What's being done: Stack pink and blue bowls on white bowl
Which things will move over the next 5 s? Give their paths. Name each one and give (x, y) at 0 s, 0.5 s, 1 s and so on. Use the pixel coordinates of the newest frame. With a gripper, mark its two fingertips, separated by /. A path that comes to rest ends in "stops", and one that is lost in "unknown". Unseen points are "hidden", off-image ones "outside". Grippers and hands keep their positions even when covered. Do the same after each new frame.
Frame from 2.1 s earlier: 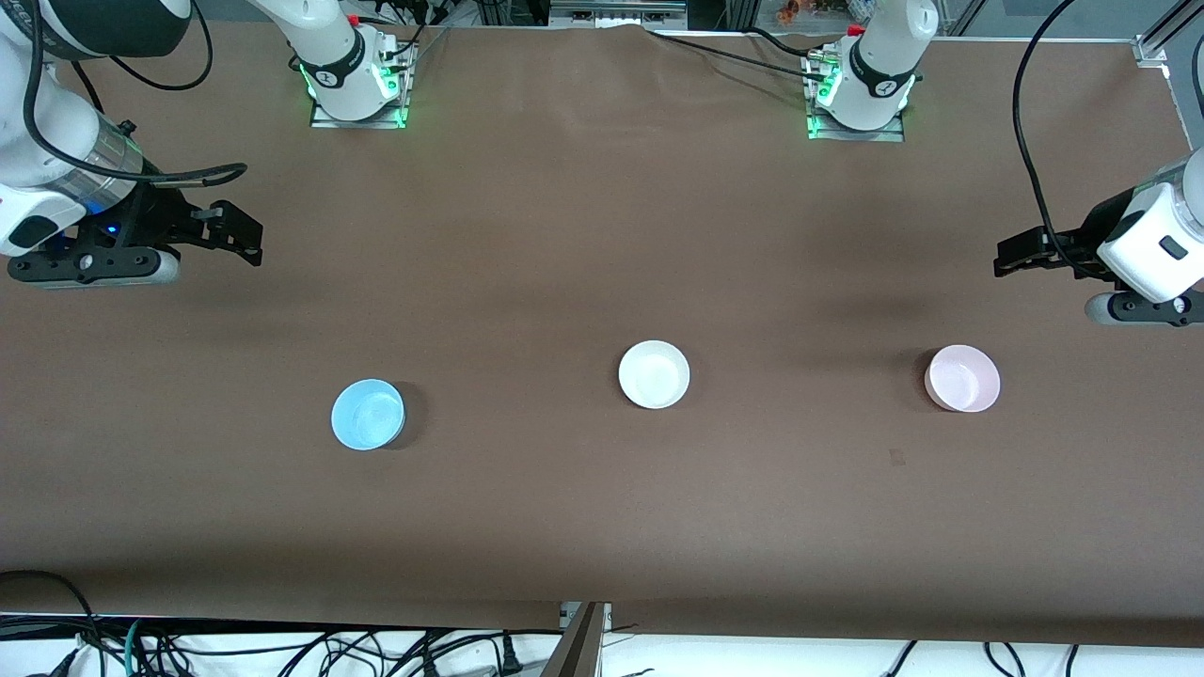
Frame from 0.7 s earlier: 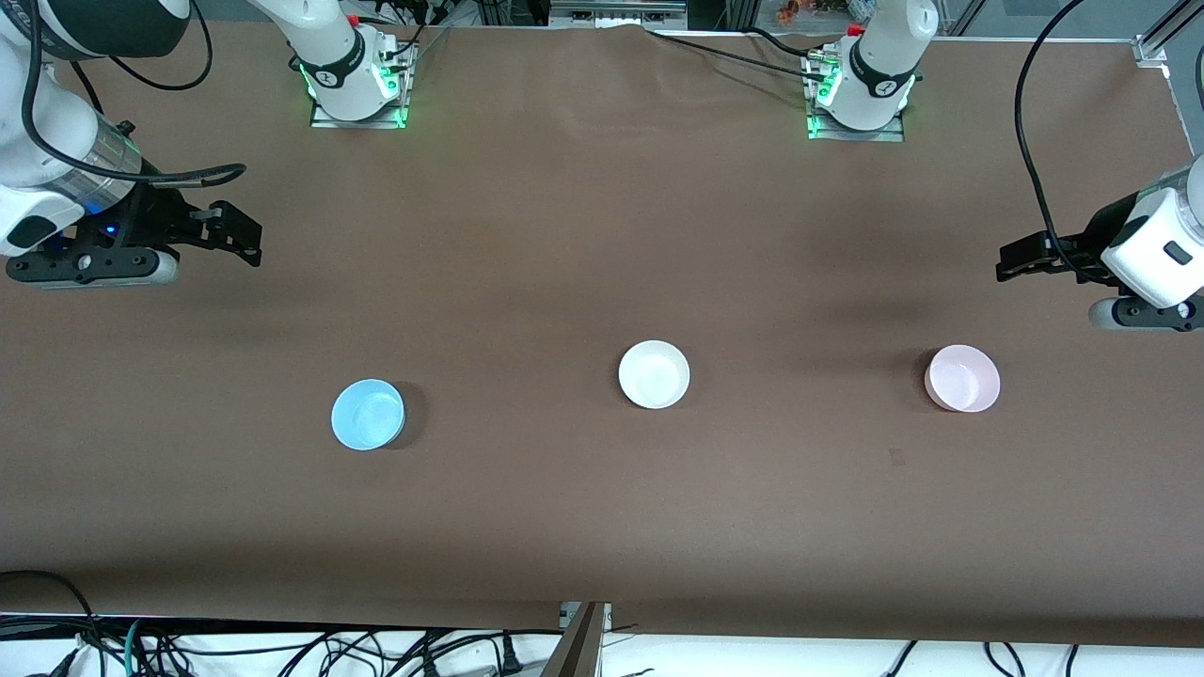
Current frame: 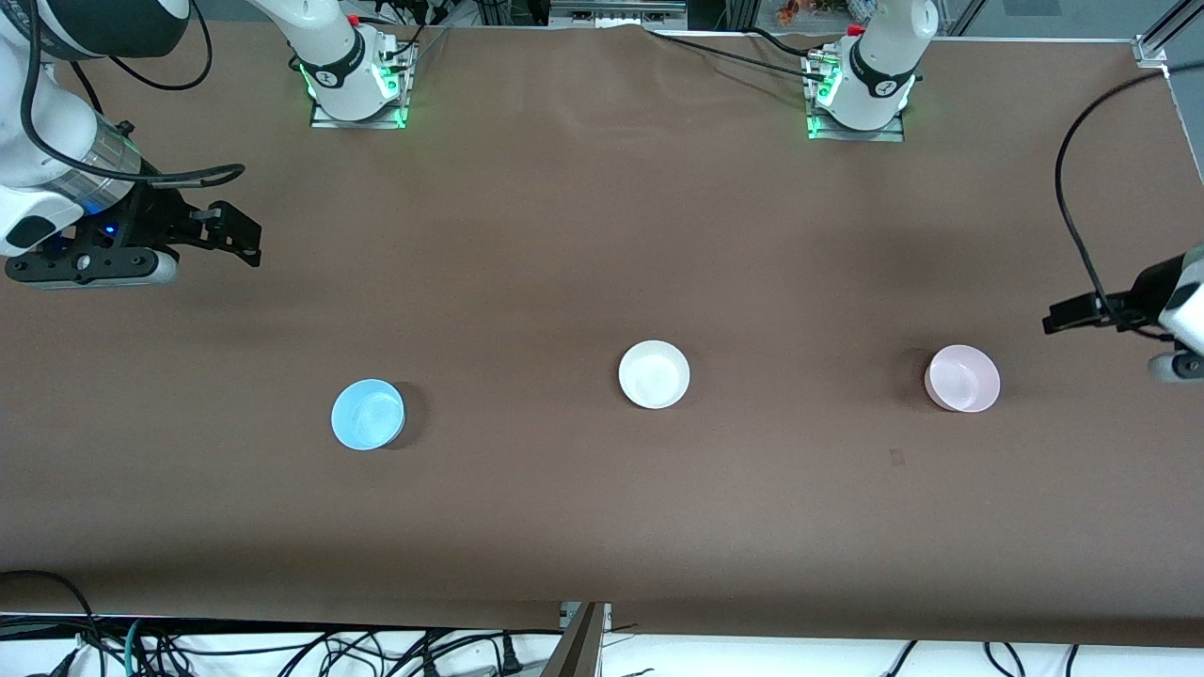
pink bowl: (963, 378) (963, 378) (963, 378) (963, 378) (960, 378) (932, 376) (828, 374) (712, 371) (666, 369) (657, 367) (653, 367)
robot's left gripper: (1047, 325)/(1114, 322) (1011, 381)/(1061, 380) (983, 394)/(1031, 398) (973, 381)/(1017, 388) (984, 381)/(994, 384) (969, 383)/(971, 383) (802, 366)/(803, 366) (716, 360)/(717, 360) (690, 361)/(691, 361) (684, 361)/(686, 361) (679, 360)/(681, 360)
robot's right gripper: (178, 263)/(253, 260) (176, 263)/(251, 261) (176, 263)/(250, 261) (176, 263)/(250, 260) (172, 265)/(247, 263) (165, 281)/(241, 279) (161, 283)/(237, 282) (177, 298)/(250, 297) (203, 313)/(272, 311) (227, 335)/(292, 332) (242, 357)/(304, 354)

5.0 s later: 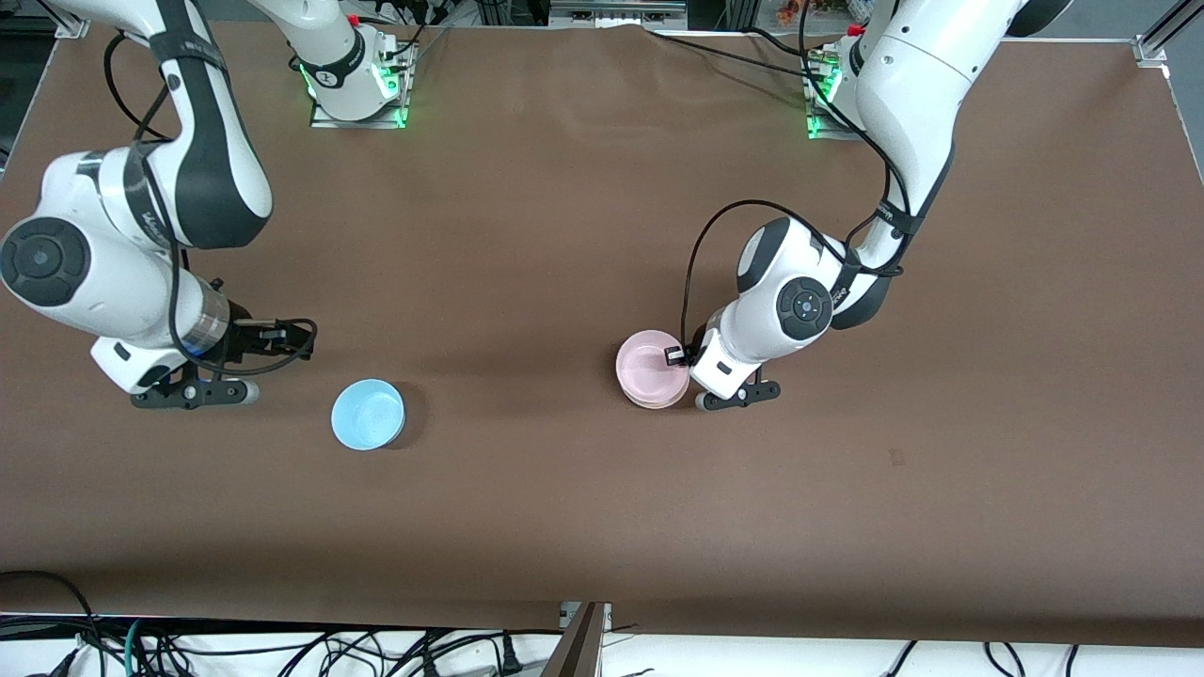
blue bowl: (369, 414) (369, 414) (369, 414) (369, 414) (372, 417) (406, 412) (589, 380) (660, 371) stops
robot's left gripper: (679, 360)/(681, 360) (681, 361)/(683, 361) (681, 363)/(682, 363) (673, 368)/(691, 364) (678, 376)/(726, 366) (833, 340)/(894, 330) (986, 266)/(1057, 263) (997, 259)/(1069, 256) (1004, 270)/(1075, 266) stops
robot's right gripper: (242, 357)/(304, 354) (261, 382)/(320, 379) (294, 412)/(347, 410) (320, 419)/(350, 417) (335, 419)/(336, 419) (370, 405)/(371, 405) (570, 358)/(571, 358) (632, 349)/(633, 349) (624, 351)/(625, 352) (625, 346)/(627, 347) (613, 342)/(637, 361)

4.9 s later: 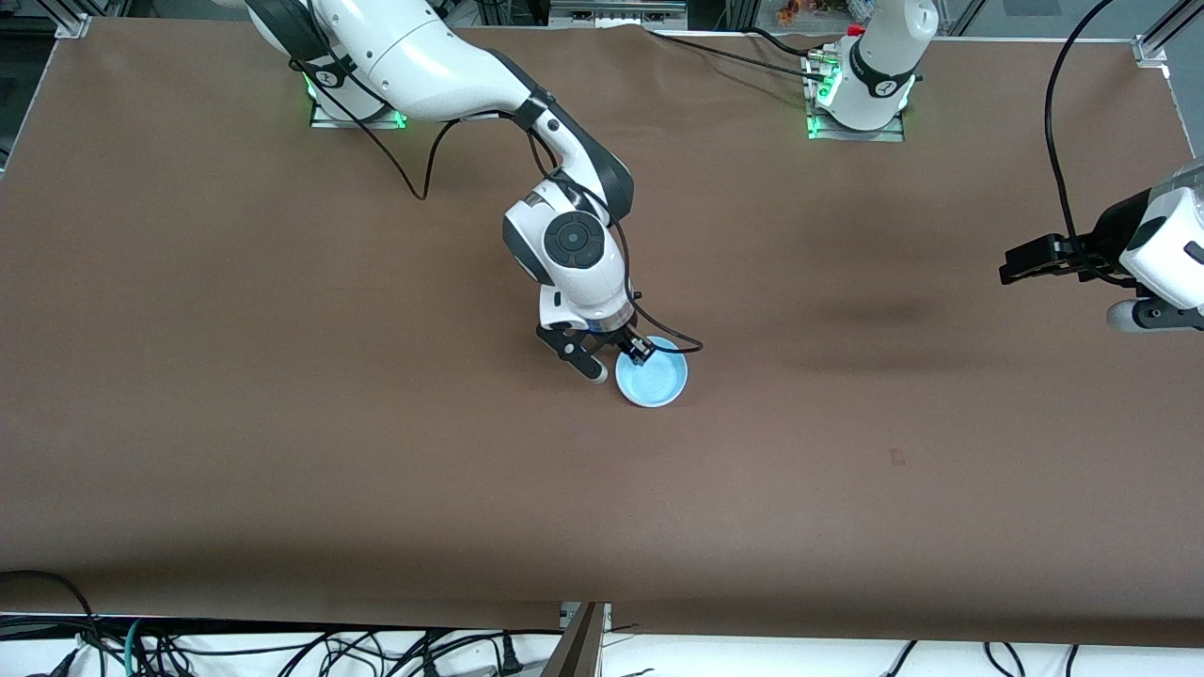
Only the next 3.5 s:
robot's right gripper: (616, 343)/(635, 358) (561, 356)/(606, 384) (392, 349)/(457, 357) (224, 278)/(300, 270) (163, 244)/(238, 233) (150, 248)/(228, 238) (133, 244)/(211, 238) (143, 233)/(220, 232)

